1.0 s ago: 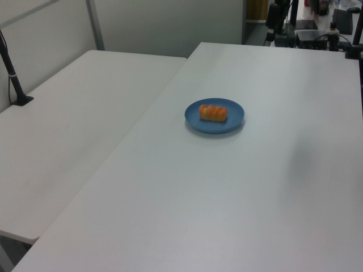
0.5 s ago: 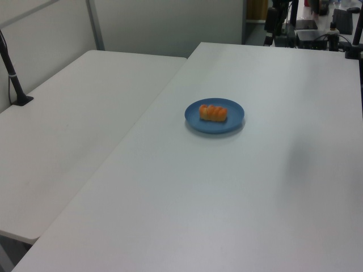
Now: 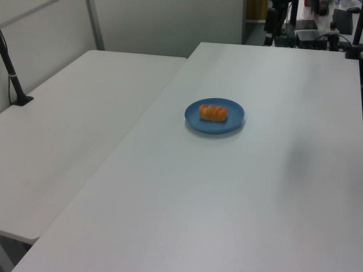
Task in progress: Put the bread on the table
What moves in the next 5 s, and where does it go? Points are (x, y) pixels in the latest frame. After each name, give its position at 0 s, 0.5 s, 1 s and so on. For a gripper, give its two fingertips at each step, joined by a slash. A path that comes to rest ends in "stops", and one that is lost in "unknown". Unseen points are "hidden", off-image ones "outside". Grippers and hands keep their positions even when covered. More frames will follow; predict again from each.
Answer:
orange bread roll: (213, 113) (213, 113) (213, 113) (213, 113) (213, 113) (213, 113) (213, 113) (212, 108) (222, 75) (254, 39) (281, 34)
gripper: (275, 37)/(268, 45) (274, 39)/(268, 48) (260, 42)/(254, 51) (231, 53)/(225, 63) (218, 79)/(212, 90) (214, 102)/(209, 114) (215, 109)/(212, 121) (213, 112)/(212, 115) (222, 78)/(221, 81) (253, 43)/(252, 46) (281, 37)/(280, 40)

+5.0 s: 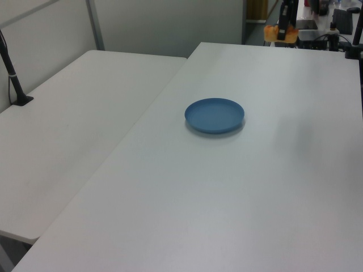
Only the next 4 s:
orange bread roll: (281, 34) (303, 33) (304, 54) (305, 74) stops
gripper: (281, 37)/(280, 40) (302, 35)/(303, 37) (304, 56)/(304, 59) (305, 74)/(305, 78) (306, 71)/(307, 80) (309, 60)/(308, 70) (301, 23)/(291, 31) (294, 18)/(284, 26) (275, 40)/(269, 49)

